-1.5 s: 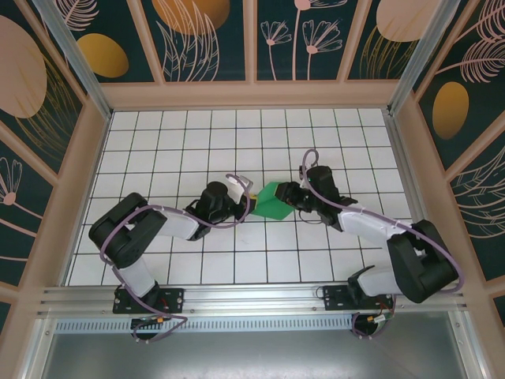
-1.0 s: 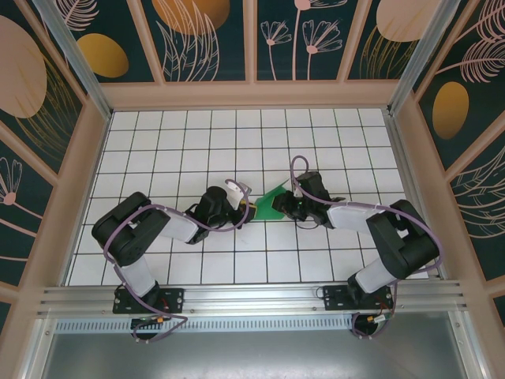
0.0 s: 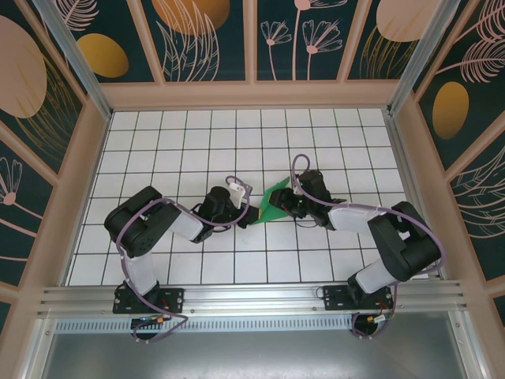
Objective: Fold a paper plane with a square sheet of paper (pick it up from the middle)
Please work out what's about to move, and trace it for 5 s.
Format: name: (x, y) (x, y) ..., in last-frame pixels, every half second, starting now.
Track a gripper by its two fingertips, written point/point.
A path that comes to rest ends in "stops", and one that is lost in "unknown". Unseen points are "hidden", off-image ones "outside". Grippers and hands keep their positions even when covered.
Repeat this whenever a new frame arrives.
robot's left gripper: (260, 211)/(261, 212) (262, 209)/(263, 210) (262, 209)/(265, 210) (254, 202)/(261, 203) (260, 209)/(263, 208) (263, 207)/(265, 206) (262, 207)/(264, 207) (254, 196)/(258, 195) (258, 199)/(263, 198) (260, 204)/(266, 204) (265, 203)/(266, 203)

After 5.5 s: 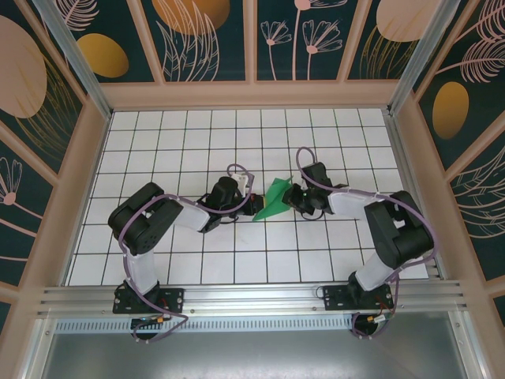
green paper sheet: (277, 198) (277, 197) (280, 197) (282, 193) (282, 192) (283, 192) (288, 197) (289, 200) (290, 199) (266, 185) (252, 184)
robot's left gripper: (265, 201)/(265, 201) (271, 202)/(271, 202) (270, 203)/(274, 203) (274, 197)/(278, 198) (272, 195)/(280, 199) (276, 193)/(281, 197) (280, 197)/(282, 198) (281, 202)/(283, 202) (282, 201)/(283, 201) (261, 184)/(262, 185) (241, 188)/(241, 188)
robot's right gripper: (285, 200)/(289, 203) (283, 199)/(288, 201) (282, 195)/(287, 197) (283, 195)/(287, 197) (288, 192)/(293, 195) (285, 189)/(290, 192) (287, 191)/(293, 195) (286, 189)/(294, 195) (287, 194)/(296, 200) (279, 170)/(290, 177) (270, 177)/(281, 183)

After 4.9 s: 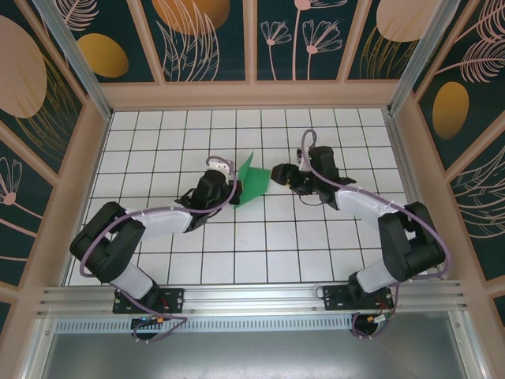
green paper sheet: (252, 182) (256, 191) (259, 196) (261, 196) stops
robot's left gripper: (239, 183)/(240, 183) (249, 200)/(250, 200) (254, 198)/(255, 198) (255, 199)/(258, 199) (250, 196)/(256, 196) (255, 202)/(259, 202) (253, 200)/(256, 200) (251, 200)/(254, 199) (251, 200)/(254, 200) (250, 193)/(252, 192) (255, 197)/(257, 197)
robot's right gripper: (271, 174)/(283, 181) (266, 184)/(275, 188) (261, 189)/(269, 192) (260, 190)/(268, 193) (260, 187)/(269, 192) (259, 186)/(270, 191) (259, 186)/(270, 192) (259, 186)/(270, 192) (261, 188)/(270, 192) stops

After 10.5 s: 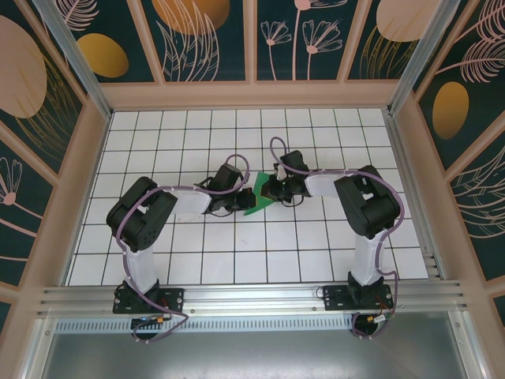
robot's left gripper: (254, 203)/(255, 203) (254, 203)/(254, 203) (254, 203)/(254, 203) (253, 203)/(254, 203) (253, 204)/(253, 204) (252, 204)/(252, 204) (248, 208)/(252, 208) (246, 214)/(250, 213) stops
robot's right gripper: (262, 194)/(263, 195) (272, 185)/(272, 185) (266, 177)/(267, 178) (265, 187)/(266, 187) (283, 165)/(284, 166) (261, 195)/(262, 195) (260, 198)/(261, 198) (259, 198)/(261, 198) (259, 198)/(260, 198) (251, 197)/(252, 197) (252, 199)/(253, 200)

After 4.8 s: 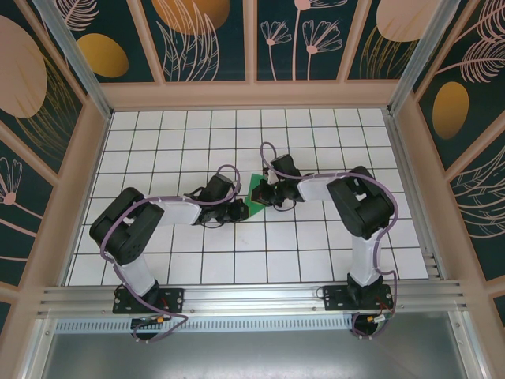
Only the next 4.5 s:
robot's right gripper: (252, 199)/(253, 200) (252, 199)/(253, 200) (252, 199)/(252, 200) (251, 200)/(252, 200) (251, 200)/(252, 200) (251, 200)/(252, 200) (251, 199)/(252, 200) (250, 198)/(251, 199) (248, 200)/(249, 200) (258, 188)/(259, 189)

